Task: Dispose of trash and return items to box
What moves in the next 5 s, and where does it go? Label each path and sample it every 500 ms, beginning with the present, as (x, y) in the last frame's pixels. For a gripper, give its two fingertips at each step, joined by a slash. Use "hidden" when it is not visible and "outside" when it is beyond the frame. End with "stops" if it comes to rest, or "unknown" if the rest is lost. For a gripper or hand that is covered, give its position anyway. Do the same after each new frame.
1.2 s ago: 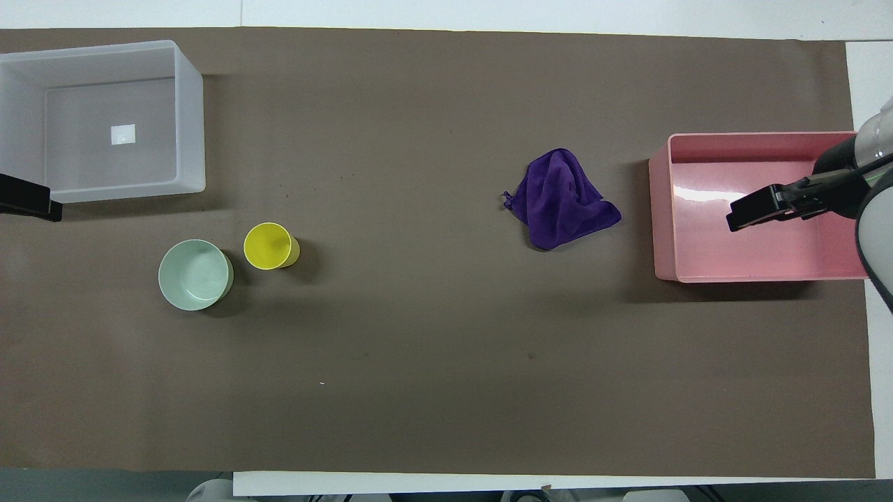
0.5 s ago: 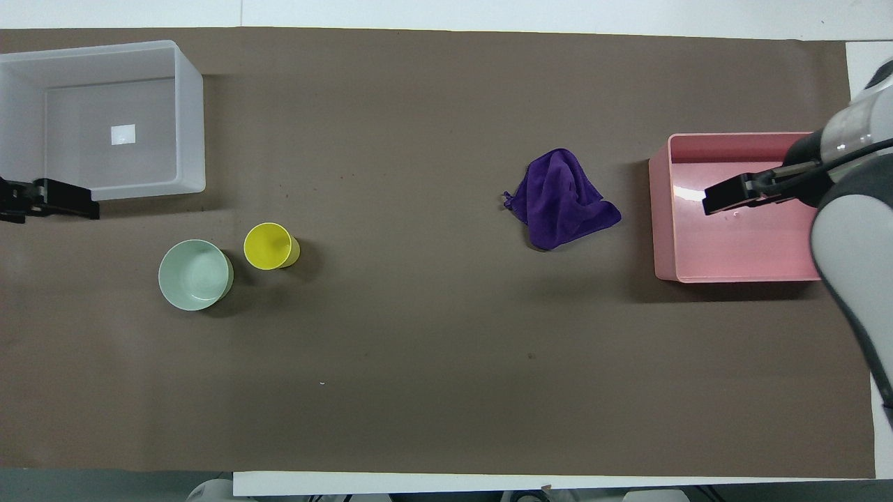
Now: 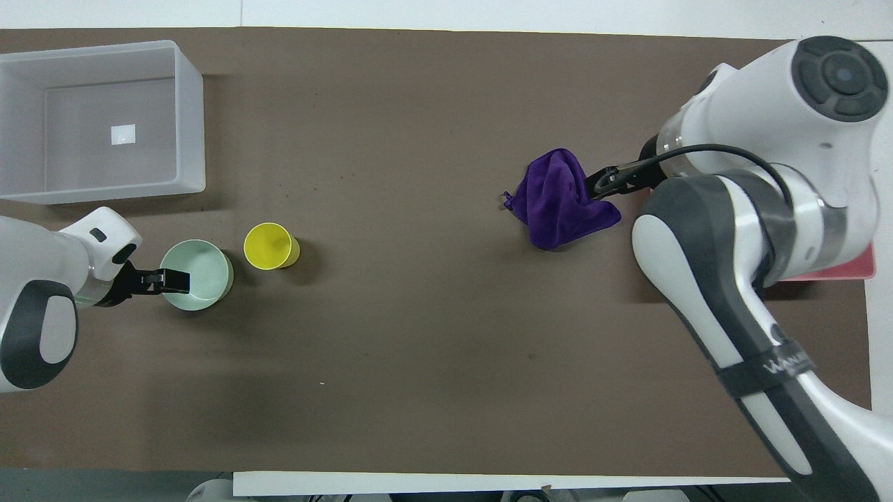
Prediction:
pale green bowl: (195, 275) (218, 280) (199, 254) (117, 167) (96, 95) (137, 122) stops
yellow cup: (271, 247) (271, 247) (271, 247) (271, 247) (271, 247) (271, 247) (271, 247) (271, 247) (270, 252) (264, 220) (187, 161)
purple cloth: (564, 201) (564, 201) (564, 201) (581, 203) (645, 199) (773, 208) (759, 217) (734, 219) stops
robot's left gripper: (182, 285)/(128, 289) (205, 293)/(184, 297) (170, 262)/(167, 262) (74, 173)/(72, 174) (57, 100)/(55, 101) (108, 137)/(106, 138) (87, 106)/(47, 121) (241, 208)/(183, 223) (265, 259)/(221, 273) (249, 242)/(247, 243) (135, 142)/(134, 143)
robot's right gripper: (654, 181)/(598, 192) (599, 183)/(550, 195) (575, 201)/(554, 206) (586, 208)/(585, 209) (655, 206)/(653, 207) (806, 216)/(805, 216) (778, 223)/(776, 223) (747, 226)/(736, 226) (782, 219)/(738, 221) (755, 202)/(696, 207) (763, 210)/(697, 218)

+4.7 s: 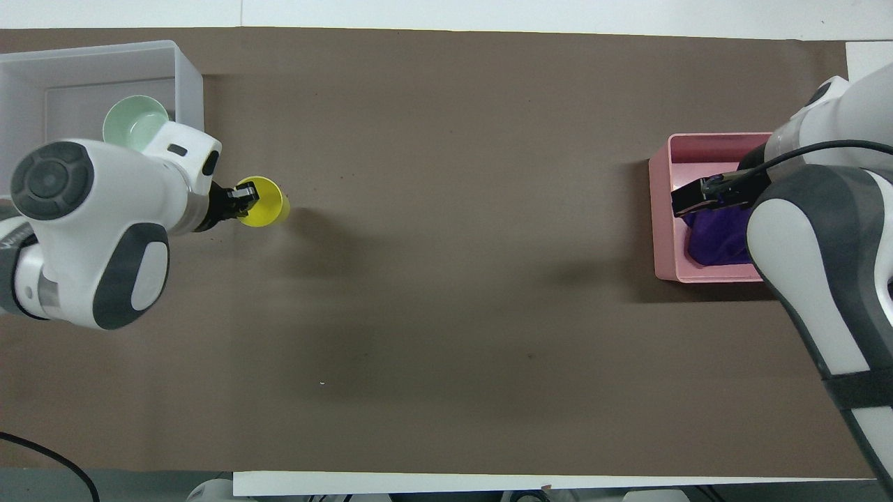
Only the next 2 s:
yellow cup: (261, 202) (151, 141) (94, 107) (122, 128) (128, 135)
robot's left gripper: (239, 208)/(238, 209) (76, 126)/(75, 127) (73, 121)/(72, 122) (109, 139)/(105, 143) (101, 104)/(58, 134)
robot's right gripper: (738, 203)/(678, 210) (782, 214)/(713, 223) (791, 216)/(720, 227) (803, 213)/(730, 223) (804, 214)/(731, 223)

